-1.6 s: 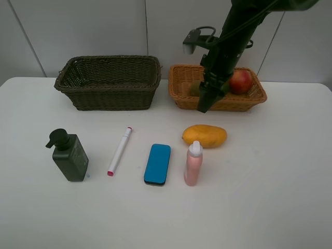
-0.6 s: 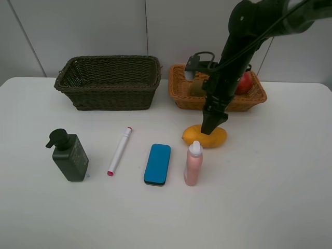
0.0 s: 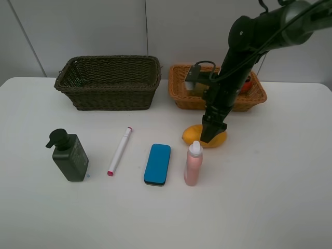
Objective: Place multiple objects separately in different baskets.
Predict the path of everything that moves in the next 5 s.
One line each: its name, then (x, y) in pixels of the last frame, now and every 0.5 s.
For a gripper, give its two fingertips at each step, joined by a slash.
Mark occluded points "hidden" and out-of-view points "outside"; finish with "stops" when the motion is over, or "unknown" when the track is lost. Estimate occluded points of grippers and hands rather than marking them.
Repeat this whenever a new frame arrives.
yellow mango: (204, 136) (204, 136) (204, 136) (204, 136) (203, 137) (203, 133) (204, 126) (202, 89) (203, 65) (207, 57) (207, 63)
right gripper: (205, 142)/(211, 128) (205, 147)/(211, 130) (206, 152)/(212, 133) (206, 152)/(212, 134) (205, 149)/(211, 134) (205, 147)/(210, 131) (205, 140)/(211, 123) (201, 103)/(207, 87) (199, 78)/(207, 65) (200, 70)/(209, 58) (201, 73)/(208, 62)

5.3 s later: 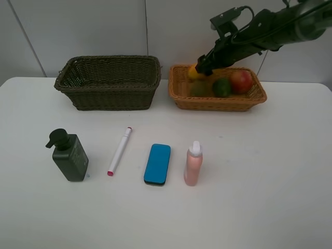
right gripper: (201, 74)/(200, 63) (202, 77)/(199, 65) (201, 68)/(202, 56) (219, 68)/(218, 58) (238, 68)/(234, 60) (270, 105)/(264, 94) outside outside outside outside outside

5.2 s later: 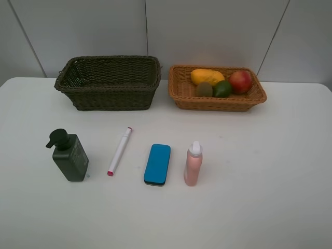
left gripper: outside outside outside outside outside outside outside (0, 135)/(12, 133) (5, 131)/(31, 130) (16, 125)/(54, 124) (32, 132)/(70, 132)

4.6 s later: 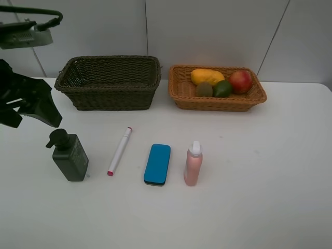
dark green pump bottle: (69, 156) (69, 156) (69, 156) (69, 156) (69, 156) (69, 156) (68, 156) (67, 157) (67, 157) (65, 152) (65, 115)
left gripper: (18, 123)/(59, 123) (35, 135)/(73, 134) (45, 144)/(81, 144) (50, 151)/(85, 150) (54, 155)/(90, 155) (55, 156)/(87, 156) (56, 155)/(81, 156) (57, 155)/(78, 156) (57, 155)/(78, 156) (54, 149)/(76, 152) (52, 112)/(76, 115)

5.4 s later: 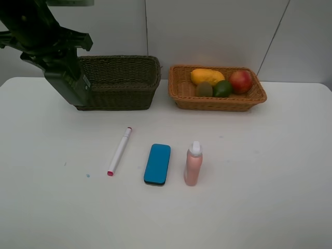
dark green pump bottle: (64, 77) (66, 41) (77, 53) (88, 68) (90, 75) (90, 77) (90, 81) (91, 85) (91, 85) (91, 85) hidden
left gripper: (52, 74)/(76, 78) (54, 39)/(76, 44) (67, 52)/(86, 56) (78, 67)/(96, 69) (81, 71)/(97, 73) (80, 71)/(98, 73) (78, 69)/(100, 70) (76, 66)/(102, 67) (76, 59)/(106, 60) (83, 69)/(116, 69) (89, 92)/(125, 94)

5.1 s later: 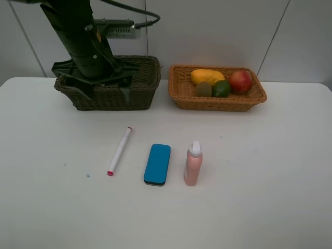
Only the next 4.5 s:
left gripper: (91, 98)/(128, 101) (94, 121)/(130, 121) (97, 145)/(132, 141) (100, 156)/(133, 153) (102, 156)/(134, 155) (101, 158)/(134, 159) (106, 157)/(132, 158) (115, 157)/(128, 158) (118, 158)/(128, 158) (120, 157)/(128, 157)

